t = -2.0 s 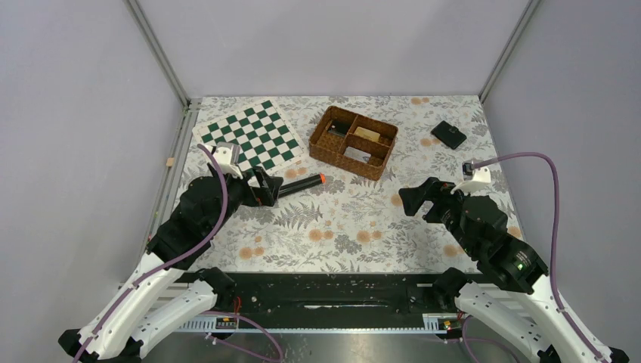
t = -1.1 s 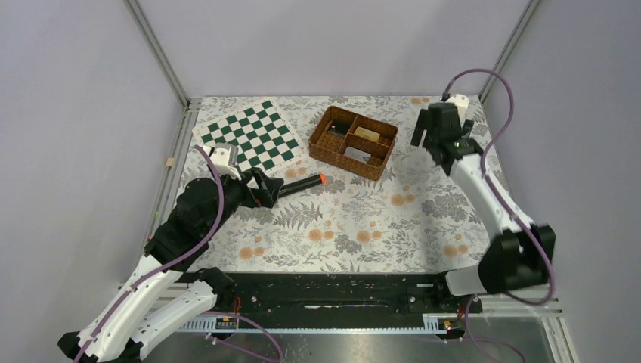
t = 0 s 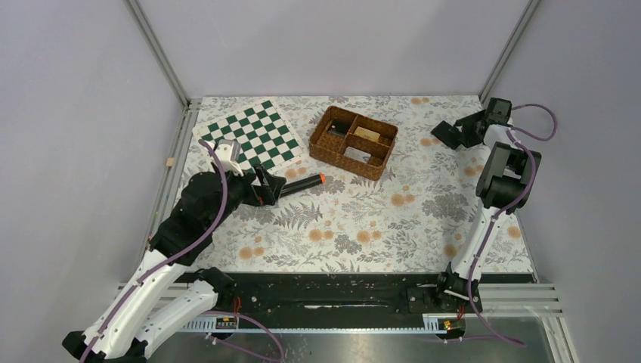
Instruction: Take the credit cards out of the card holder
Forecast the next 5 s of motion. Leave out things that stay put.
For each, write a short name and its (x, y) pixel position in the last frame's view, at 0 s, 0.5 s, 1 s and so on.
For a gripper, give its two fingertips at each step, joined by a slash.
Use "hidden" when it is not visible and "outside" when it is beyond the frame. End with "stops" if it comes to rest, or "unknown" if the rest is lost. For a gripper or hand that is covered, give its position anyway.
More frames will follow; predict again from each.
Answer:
black card holder: (449, 134) (449, 134) (449, 134) (449, 134) (448, 134) (447, 132) (447, 132) (447, 132) (446, 133) (441, 137) (423, 158)
robot's right gripper: (456, 126)/(460, 139) (456, 129)/(460, 140) (456, 136)/(460, 144) (458, 140)/(461, 148) (458, 139)/(461, 146) (460, 141)/(460, 141) (465, 130)/(466, 132) (467, 107)/(468, 111) (461, 119)/(462, 124) (452, 132)/(455, 137) (430, 148)/(434, 151)

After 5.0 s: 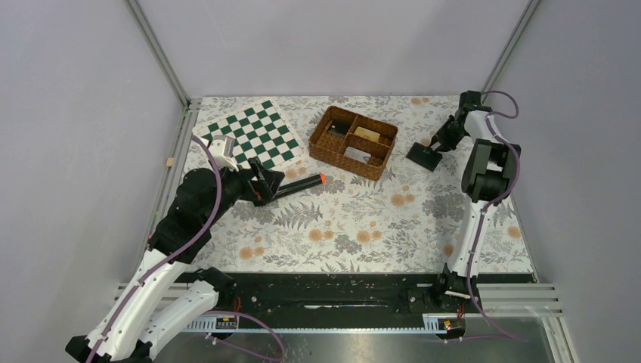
black card holder: (424, 156) (413, 181) (400, 197) (400, 198) (395, 203) (383, 216) (370, 231) (359, 242) (356, 242) (349, 242) (345, 242)
robot's left gripper: (256, 171)/(282, 172) (254, 170)/(280, 172) (256, 173)/(283, 175) (267, 192)/(290, 196) (272, 205)/(294, 206) (274, 208)/(295, 207) (285, 223)/(303, 220) (307, 233)/(322, 232) (327, 246)/(339, 246) (333, 247)/(341, 247) (335, 245)/(341, 245)
robot's right gripper: (431, 147)/(435, 151) (421, 172)/(427, 175) (413, 189)/(421, 194) (404, 182)/(415, 188) (401, 198)/(408, 201) (390, 211)/(393, 211) (370, 237)/(372, 237) (368, 241)/(377, 242) (360, 237)/(368, 240) (355, 235)/(361, 238) (351, 229)/(355, 231)

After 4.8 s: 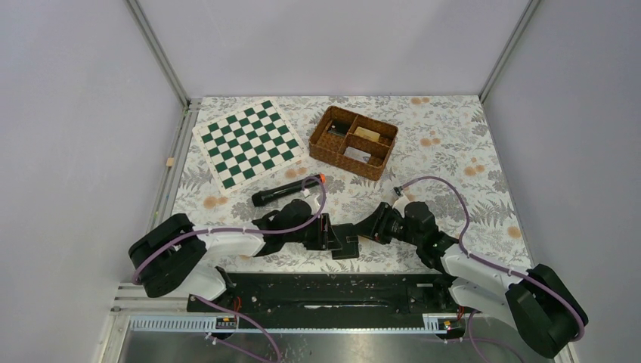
black card holder: (345, 242) (345, 242) (345, 238) (360, 225) (359, 230) (348, 245) (350, 249) (349, 250) (345, 250) (355, 244) (388, 234)
robot's left gripper: (335, 246)/(341, 246) (327, 246)/(333, 246) (330, 249)/(333, 249) (332, 247)/(336, 247) (310, 215)/(319, 215) (297, 221)/(308, 220) (303, 236)/(310, 235) (324, 254)/(331, 253) (333, 252)/(337, 252) (335, 252)/(339, 252) (329, 238)/(337, 238)
robot's right gripper: (351, 228)/(355, 231) (356, 234)/(365, 238) (345, 235)/(351, 239) (358, 231)/(358, 231) (384, 231)/(384, 231) (345, 244)/(355, 241) (336, 248)/(347, 244) (351, 250)/(369, 249) (343, 248)/(354, 250) (351, 248)/(351, 248) (385, 223)/(385, 223)

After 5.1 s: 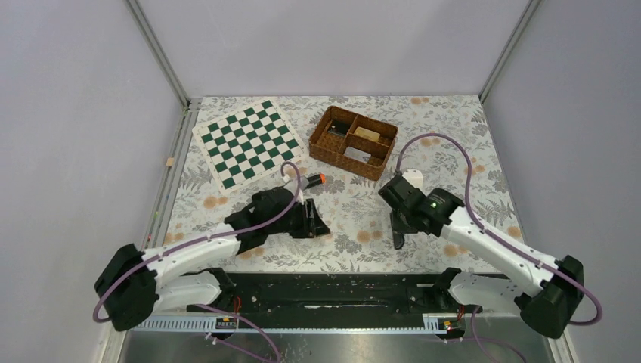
black card holder: (397, 231) (386, 239) (367, 245) (356, 249) (356, 249) (347, 249) (346, 250) stops
robot's left gripper: (320, 230)/(328, 230) (282, 217)/(292, 214) (274, 217)/(286, 215) (294, 232)/(303, 232) (324, 237)/(337, 240) (329, 242)/(344, 246) (333, 242)/(346, 246) (338, 242)/(341, 243) (330, 241)/(339, 244) (333, 241)/(342, 244) (336, 242)/(339, 243)
robot's right gripper: (400, 226)/(400, 226) (375, 238)/(378, 235) (344, 256)/(354, 250) (362, 244)/(371, 243) (363, 248)/(372, 249) (356, 251)/(360, 252) (357, 252)/(359, 252) (357, 252)/(359, 252) (357, 248)/(358, 249) (353, 244)/(353, 244) (348, 246)/(348, 246)

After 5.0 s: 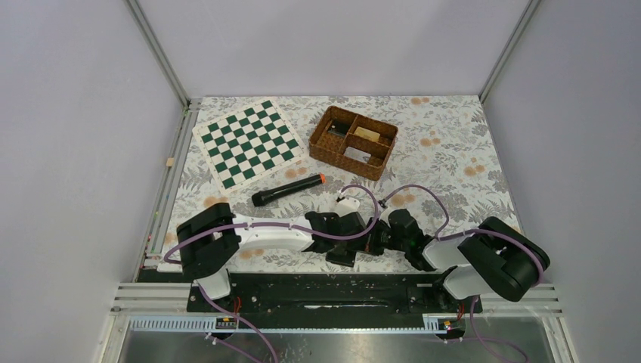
robot's left gripper: (336, 242)/(338, 243) (336, 241)/(337, 241) (332, 237)/(341, 240) (328, 241)/(340, 246) (335, 242)/(337, 243) (336, 240)/(336, 240) (324, 235)/(335, 239) (330, 240)/(343, 248) (331, 238)/(339, 242) stops

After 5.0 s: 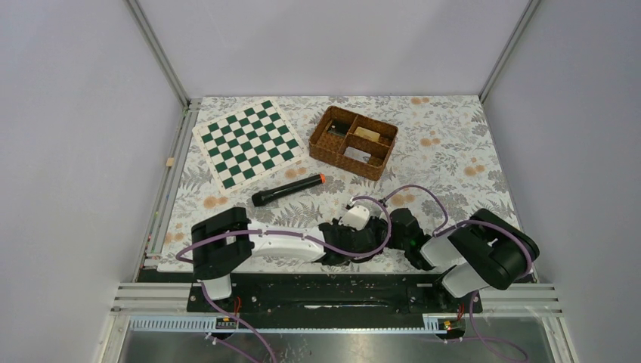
robot's left gripper: (335, 239)/(336, 239) (317, 233)/(317, 233) (323, 232)/(334, 239) (324, 231)/(339, 241) (335, 236)/(337, 237) (333, 232)/(334, 233) (317, 227)/(318, 227) (314, 231)/(314, 231) (318, 245)/(318, 245) stops
robot's right gripper: (348, 245)/(348, 245) (346, 244)/(346, 244) (346, 244)/(346, 244) (347, 244)/(347, 244) (347, 243)/(347, 243) (347, 242)/(347, 242) (348, 242)/(348, 242) (349, 242)/(350, 243) (357, 236)/(375, 239) (342, 249)/(368, 245) (334, 249)/(361, 244)

